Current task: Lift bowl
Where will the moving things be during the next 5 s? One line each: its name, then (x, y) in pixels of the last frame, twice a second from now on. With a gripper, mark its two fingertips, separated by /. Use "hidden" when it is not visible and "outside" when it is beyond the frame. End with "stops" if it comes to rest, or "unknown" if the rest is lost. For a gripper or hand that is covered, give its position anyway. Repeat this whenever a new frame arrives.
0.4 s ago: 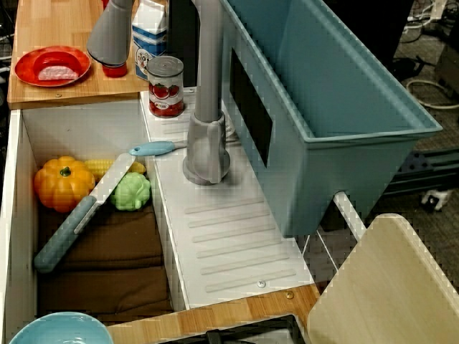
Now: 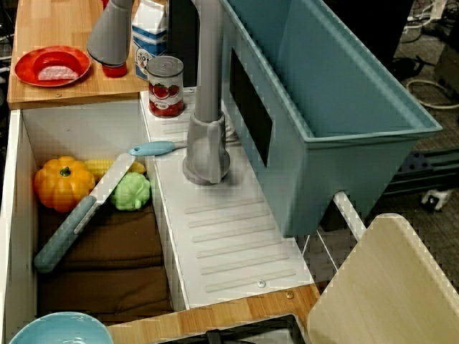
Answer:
light blue bowl: (60, 343) (60, 343) (60, 343) (60, 343) (60, 343) (60, 343) (60, 343) (62, 343) (64, 342) (68, 336) (72, 330)
black robot gripper: outside outside outside outside (94, 343)/(60, 309) (90, 343)/(57, 309) (84, 343)/(56, 313) (80, 343)/(59, 318) (73, 339)/(58, 318) (65, 328)/(52, 311) (56, 316)/(47, 304)

